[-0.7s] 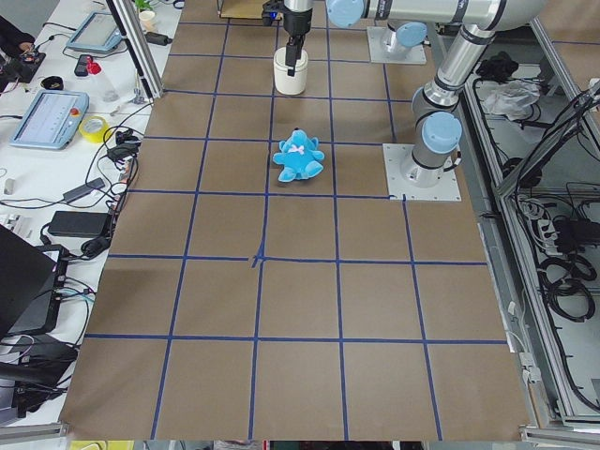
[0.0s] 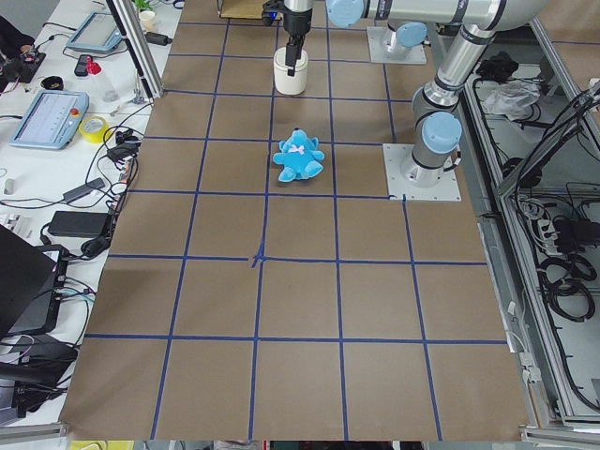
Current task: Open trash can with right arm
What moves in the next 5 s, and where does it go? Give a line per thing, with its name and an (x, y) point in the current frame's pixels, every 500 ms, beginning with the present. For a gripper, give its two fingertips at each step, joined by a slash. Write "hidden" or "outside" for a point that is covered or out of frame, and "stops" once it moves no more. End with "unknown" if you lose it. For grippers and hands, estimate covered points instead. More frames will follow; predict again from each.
robot's right gripper: outside outside outside outside outside outside outside outside outside (300, 6)/(300, 6) (294, 34)/(294, 34)

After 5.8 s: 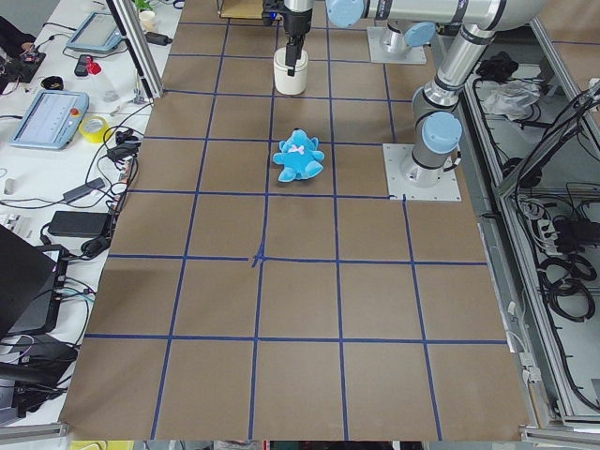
robot's right gripper: (294, 45)/(294, 45) (296, 49)/(296, 49) (295, 48)/(295, 48) (285, 34)/(285, 33) (284, 20)/(286, 9) (290, 4)/outside outside stops

